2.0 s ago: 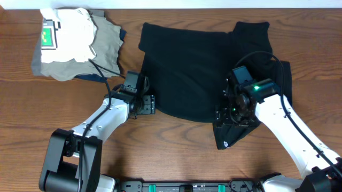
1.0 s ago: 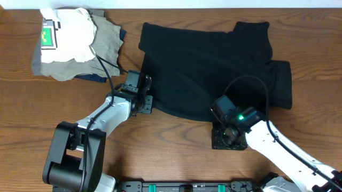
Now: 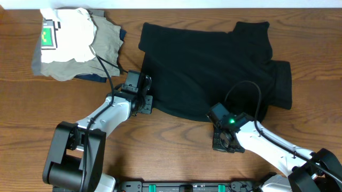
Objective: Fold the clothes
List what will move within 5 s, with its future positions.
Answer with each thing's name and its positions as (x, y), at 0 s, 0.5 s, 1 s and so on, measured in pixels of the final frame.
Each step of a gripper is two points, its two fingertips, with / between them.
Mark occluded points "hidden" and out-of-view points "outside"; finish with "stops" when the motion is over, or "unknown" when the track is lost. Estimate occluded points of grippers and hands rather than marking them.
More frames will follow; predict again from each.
black t-shirt: (217, 76) (212, 78) (208, 77) (208, 72) stops
robot's left gripper: (145, 104)/(146, 104) (134, 113)/(134, 113) (131, 116)/(132, 116) (135, 89)/(136, 89) (141, 76)/(141, 76) (130, 78)/(153, 80) (122, 34)/(147, 36) (129, 27)/(151, 31) (129, 33)/(150, 36) (133, 34)/(147, 36) (138, 35)/(144, 36)
robot's right gripper: (225, 148)/(225, 148) (245, 136)/(245, 136) (270, 126)/(270, 126) (269, 93)/(269, 93) (263, 83)/(263, 83) (250, 74)/(274, 83) (256, 46)/(283, 49) (251, 53)/(277, 56) stops

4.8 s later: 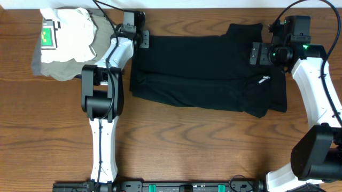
robot's left gripper: (135, 36)/(145, 37) (141, 39)/(142, 39) (137, 42)/(138, 42) (137, 44)/(137, 44) (137, 44)/(137, 44) (137, 47)/(137, 47) (137, 48)/(138, 48) (137, 47)/(138, 48) (137, 47)/(138, 47) (137, 45)/(138, 45) (131, 43)/(132, 43)
robot's right gripper: (250, 53)/(276, 55) (251, 43)/(277, 45) (250, 27)/(274, 28) (244, 35)/(262, 38) (251, 35)/(254, 35) (249, 35)/(254, 35) (252, 13)/(259, 14) (246, 23)/(253, 24) (246, 25)/(253, 26) (250, 27)/(250, 27) (265, 31)/(265, 31)

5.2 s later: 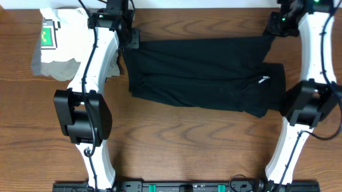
black t-shirt: (208, 73) (211, 83) (214, 89) (215, 91) (215, 91) (215, 90) (210, 90) (203, 91) (212, 90) (218, 91) (220, 91)
robot's left gripper: (129, 44)/(130, 44) (129, 62)/(129, 62) (126, 84)/(132, 84) (126, 84)/(138, 85) (130, 82)/(144, 83) (132, 83)/(145, 85) (134, 87)/(134, 87) (124, 80)/(125, 80) (163, 74)/(163, 75) (191, 76)/(191, 76) (196, 75)/(215, 86)
robot's right gripper: (271, 32)/(271, 32) (271, 55)/(271, 55) (269, 74)/(274, 75) (265, 74)/(280, 77) (262, 74)/(277, 76) (261, 72)/(277, 74) (260, 70)/(273, 72) stops

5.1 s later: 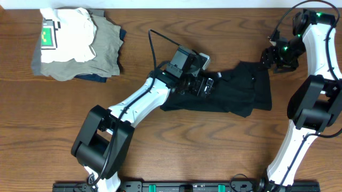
black t-shirt: (221, 91) (221, 91) (222, 92) (225, 92) (226, 92) (226, 91) (228, 93) (226, 93) (206, 88) (186, 88) (185, 89)
robot's left gripper: (196, 76)/(216, 87) (177, 70)/(199, 80) (188, 85)/(194, 89) (179, 76)/(198, 85) (142, 66)/(166, 71) (134, 68)/(158, 72) (130, 67)/(154, 71) (116, 66)/(141, 69) (99, 66)/(124, 66) (96, 63)/(122, 63) (86, 63)/(112, 60)
robot's right gripper: (258, 69)/(273, 72) (258, 69)/(273, 72) (258, 69)/(272, 71) (256, 69)/(275, 72) (254, 78)/(272, 81) (261, 78)/(271, 80) (266, 83)/(266, 83) (263, 69)/(263, 69) (193, 61)/(193, 61) (163, 88)/(167, 87) (167, 105)/(178, 100)

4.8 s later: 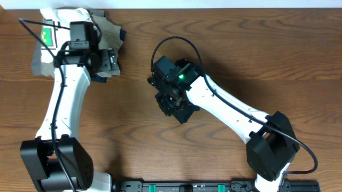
robot's left gripper: (85, 63)/(110, 61) (92, 64)/(117, 62) (94, 67)/(118, 65) (94, 67)/(119, 65) (95, 69)/(119, 66) (103, 72)/(126, 67) (85, 75)/(107, 66) (93, 73)/(113, 63) (130, 82)/(150, 76) (155, 91)/(176, 82) (161, 100)/(175, 91)
robot's right gripper: (165, 111)/(172, 107) (178, 99)/(192, 91) (179, 97)/(196, 87) (184, 87)/(187, 85) (189, 106)/(189, 106) (176, 78)/(183, 73) (165, 110)/(173, 100) (162, 89)/(176, 72) (198, 41)/(224, 32) (228, 32)/(255, 32) (228, 34)/(255, 35)

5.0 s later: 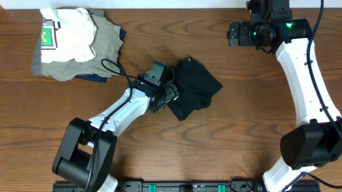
black t-shirt: (187, 87) (189, 87) (192, 87) (156, 62) (124, 25) (67, 10) hidden hidden hidden (69, 33) (69, 33)
robot's left gripper: (161, 100)/(175, 91) (170, 101)/(176, 97) (176, 96)/(176, 96) (159, 56)/(159, 56) (121, 17)/(121, 16) (62, 6)/(62, 5) outside (70, 31)/(70, 30) (59, 55)/(59, 54) (48, 57)/(57, 37) outside

